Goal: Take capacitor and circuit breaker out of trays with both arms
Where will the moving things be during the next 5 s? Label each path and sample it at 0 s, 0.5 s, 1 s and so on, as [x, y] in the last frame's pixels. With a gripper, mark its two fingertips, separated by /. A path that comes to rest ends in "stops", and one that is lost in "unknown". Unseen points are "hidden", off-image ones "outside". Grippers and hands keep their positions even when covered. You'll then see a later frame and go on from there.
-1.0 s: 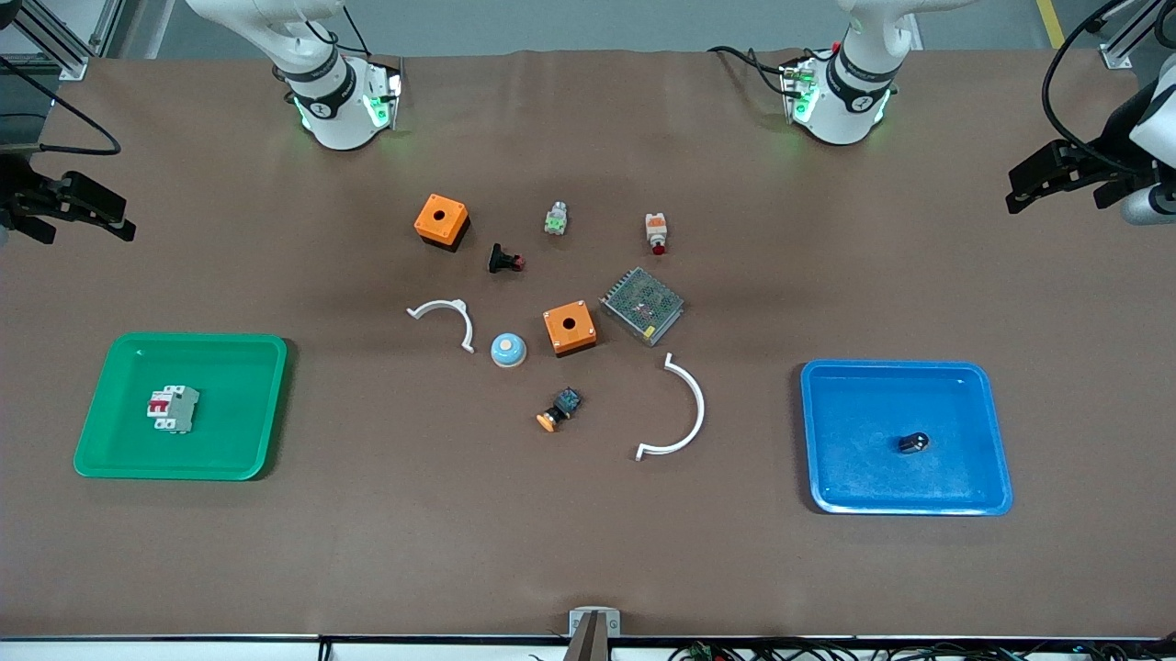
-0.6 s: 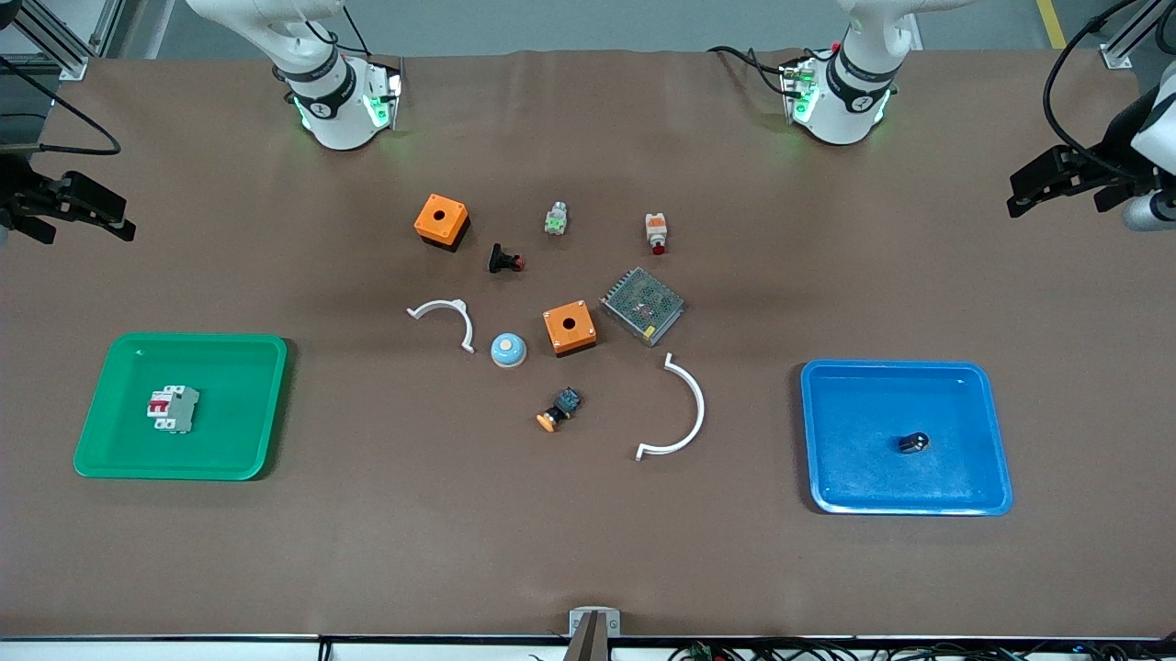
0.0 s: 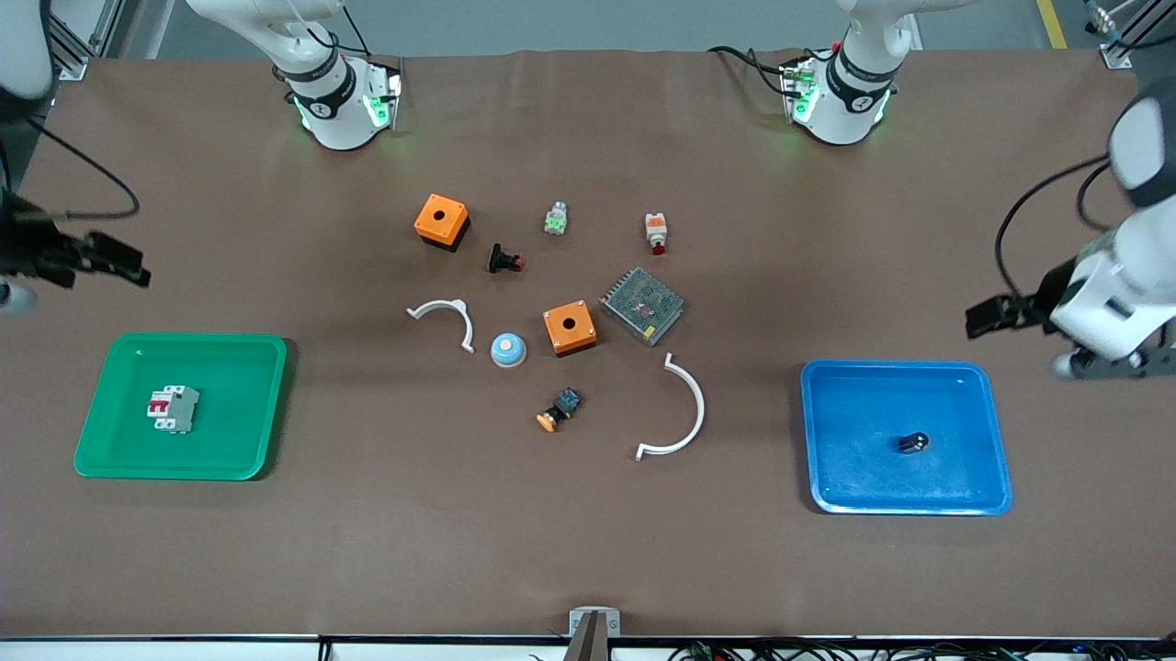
white circuit breaker with red switches: [173, 408] [173, 408] [173, 408] [172, 408] [164, 406] [210, 403] [328, 395] [406, 387] [427, 389] stops
small black capacitor: [911, 442] [911, 442] [911, 442] [911, 442] [911, 441] [898, 437] [867, 427] [746, 401] [654, 391] [639, 394] [645, 396]
robot's left gripper: [972, 332]/[1041, 328] [914, 401]/[970, 396] [910, 432]/[952, 427] [912, 445]/[946, 440] [904, 446]/[936, 441] [910, 447]/[928, 445] [891, 443]/[911, 441] [740, 402]/[758, 396] [647, 398]/[664, 392] [636, 404]/[660, 396] [674, 415]/[725, 396]
robot's right gripper: [75, 282]/[145, 282] [92, 373]/[150, 376] [118, 403]/[171, 402] [143, 413]/[190, 409] [158, 414]/[179, 411] [154, 409]/[175, 404] [310, 401]/[331, 399] [414, 385]/[435, 385] [416, 390]/[436, 392] [399, 397]/[439, 402] [330, 391]/[385, 393]

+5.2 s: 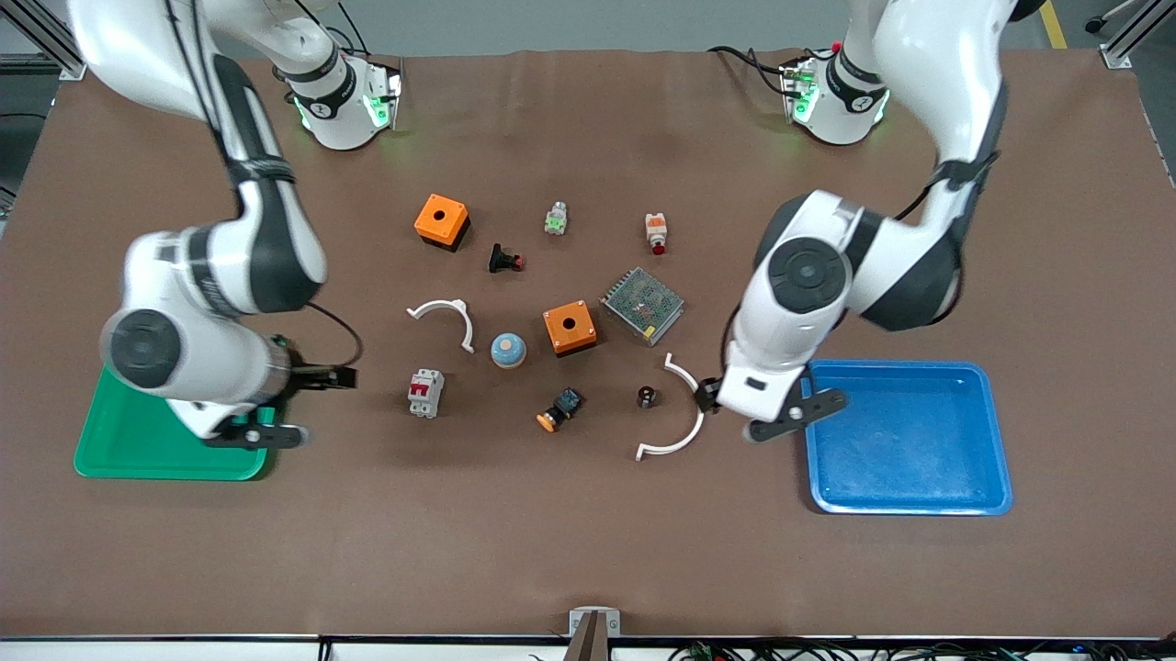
robot's left gripper: [712, 407]/[766, 385] [853, 369]/[919, 350] [970, 314]/[1048, 299] [1016, 275]/[1096, 261] [1005, 249]/[1085, 236] [991, 233]/[1070, 226] [989, 227]/[1066, 225] [990, 219]/[1068, 217] stops
robot's right gripper: [291, 381]/[348, 382] [145, 348]/[208, 348] [93, 334]/[159, 335] [84, 304]/[151, 305] [54, 264]/[124, 265] [28, 241]/[100, 243] [16, 240]/[88, 242] stops

